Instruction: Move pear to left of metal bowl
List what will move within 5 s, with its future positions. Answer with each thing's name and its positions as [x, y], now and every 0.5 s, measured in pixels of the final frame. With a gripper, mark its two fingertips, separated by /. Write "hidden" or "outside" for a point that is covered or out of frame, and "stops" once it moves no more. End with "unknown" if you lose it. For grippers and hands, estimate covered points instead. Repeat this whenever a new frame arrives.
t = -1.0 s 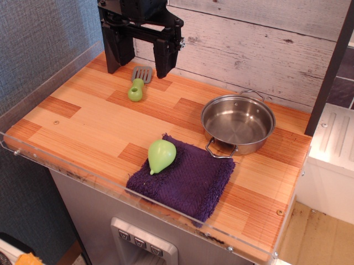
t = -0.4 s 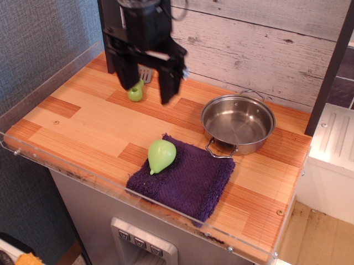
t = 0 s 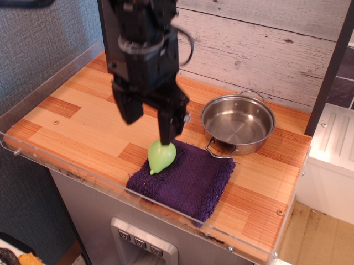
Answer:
green plastic pear: [161, 156] [161, 156] [161, 156] [164, 156] [164, 157] [165, 132] [164, 108] [173, 107] stops
black robot gripper: [131, 122]/[166, 142] [133, 135]/[167, 157] [146, 144]/[179, 166] [150, 151]/[182, 173] [152, 155]/[178, 169] [154, 128]/[179, 142] [152, 107]/[178, 118] [161, 107]/[187, 116] [157, 107]/[187, 116] [148, 91]/[184, 103] [135, 99]/[175, 113]

